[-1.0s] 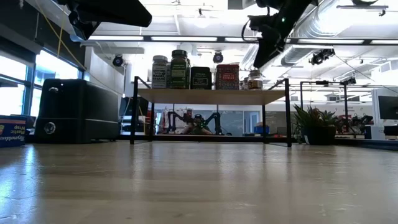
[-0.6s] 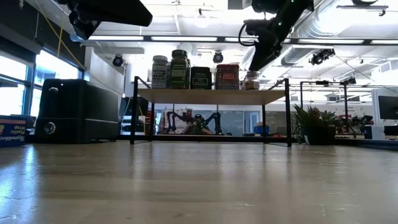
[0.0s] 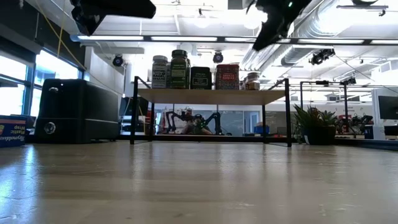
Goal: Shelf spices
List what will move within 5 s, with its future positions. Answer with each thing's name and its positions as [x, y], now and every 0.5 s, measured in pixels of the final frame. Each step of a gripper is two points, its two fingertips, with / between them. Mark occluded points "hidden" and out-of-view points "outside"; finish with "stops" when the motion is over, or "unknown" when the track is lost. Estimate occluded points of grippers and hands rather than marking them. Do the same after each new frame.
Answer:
robot's left gripper: [153, 14]/[153, 14] outside [90, 17]/[90, 17] [86, 47]/[86, 47] [89, 51]/[89, 51] [100, 51]/[100, 51] [100, 56]/[100, 56] [99, 48]/[99, 48] [102, 50]/[102, 49] stops
robot's right gripper: [252, 52]/[254, 53] [291, 17]/[287, 25] [319, 7]/[308, 22] [332, 22]/[318, 38] [340, 10]/[323, 27] [344, 33]/[326, 47] [344, 67]/[329, 79] [355, 40]/[337, 55] [358, 25]/[338, 42] stops

